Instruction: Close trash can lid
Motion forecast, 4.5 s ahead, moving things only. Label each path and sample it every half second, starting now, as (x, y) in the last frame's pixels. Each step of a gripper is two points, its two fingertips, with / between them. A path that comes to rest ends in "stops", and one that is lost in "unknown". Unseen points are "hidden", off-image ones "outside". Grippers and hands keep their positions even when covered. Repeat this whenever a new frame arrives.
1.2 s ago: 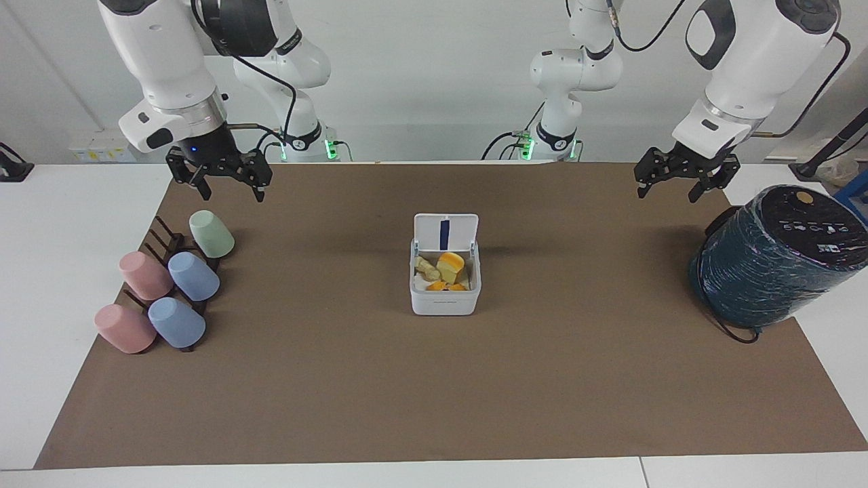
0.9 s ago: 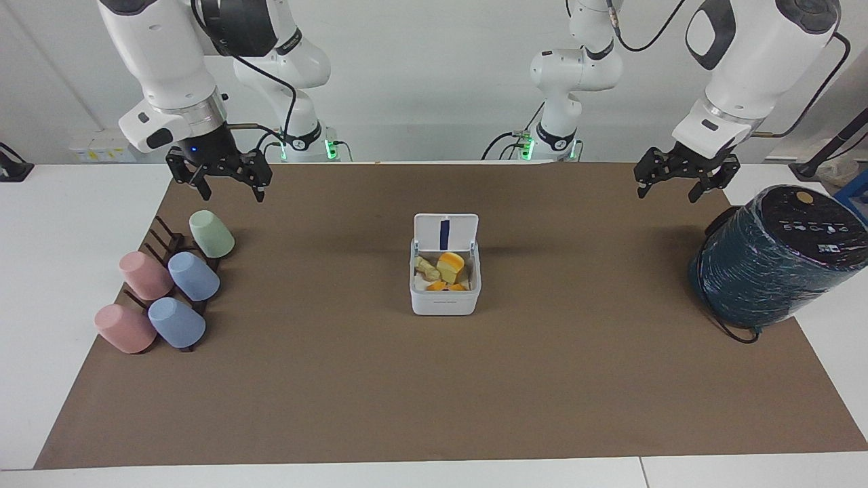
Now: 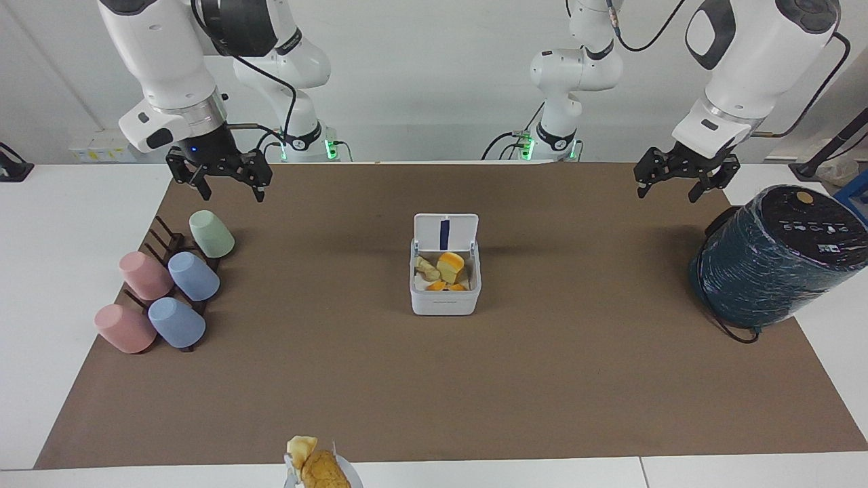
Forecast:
white trash can lid: (446, 232) (446, 232) (446, 232) (446, 232) (446, 240) (445, 258) stops
right gripper: (640, 198)/(692, 202) (634, 198)/(685, 202) (523, 183)/(566, 186) (491, 182)/(516, 183) (465, 218)/(473, 220) (459, 270)/(464, 272) (455, 281)/(460, 282) (453, 281)/(463, 281) (490, 269)/(504, 269) (595, 253)/(619, 253)

